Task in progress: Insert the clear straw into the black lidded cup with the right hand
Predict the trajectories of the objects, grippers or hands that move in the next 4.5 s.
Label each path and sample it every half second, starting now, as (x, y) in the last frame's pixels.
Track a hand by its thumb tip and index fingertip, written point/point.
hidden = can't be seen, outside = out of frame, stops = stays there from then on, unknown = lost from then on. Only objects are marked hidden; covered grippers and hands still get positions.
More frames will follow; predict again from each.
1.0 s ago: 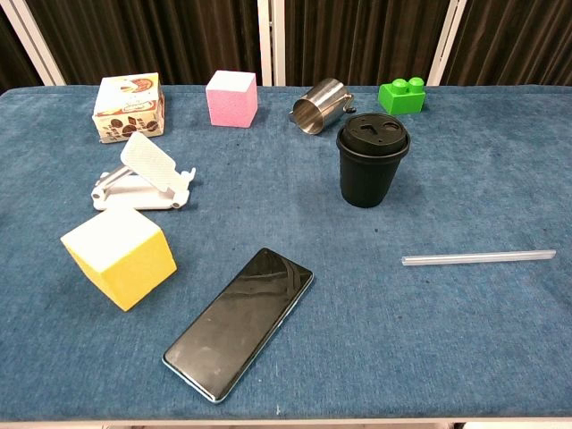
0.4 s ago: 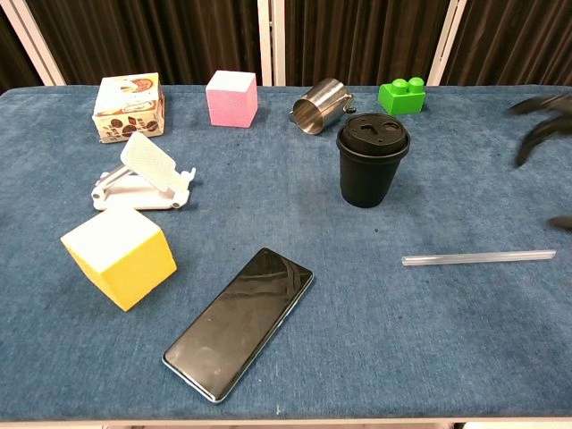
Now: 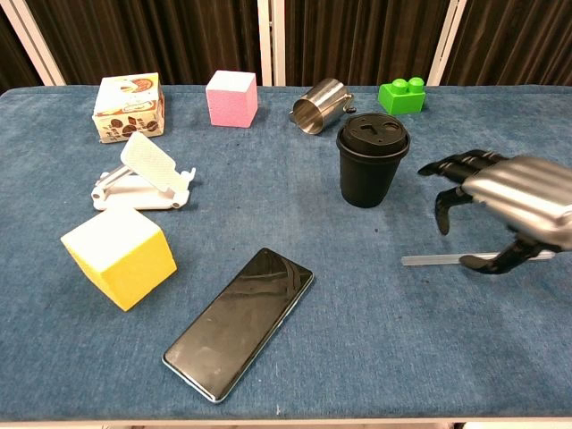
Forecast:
clear straw: (479, 258) (477, 256) (479, 236) (460, 105) (407, 8) (383, 36) (376, 55) (379, 73) (388, 101) (391, 126)
right robot hand: (461, 260)/(444, 232) (444, 266)/(438, 251) (442, 245)/(440, 234) (456, 116)/(450, 105) outside (372, 6)/(372, 0) (367, 20)/(369, 7) (375, 29)/(376, 11) (397, 26)/(402, 0) outside

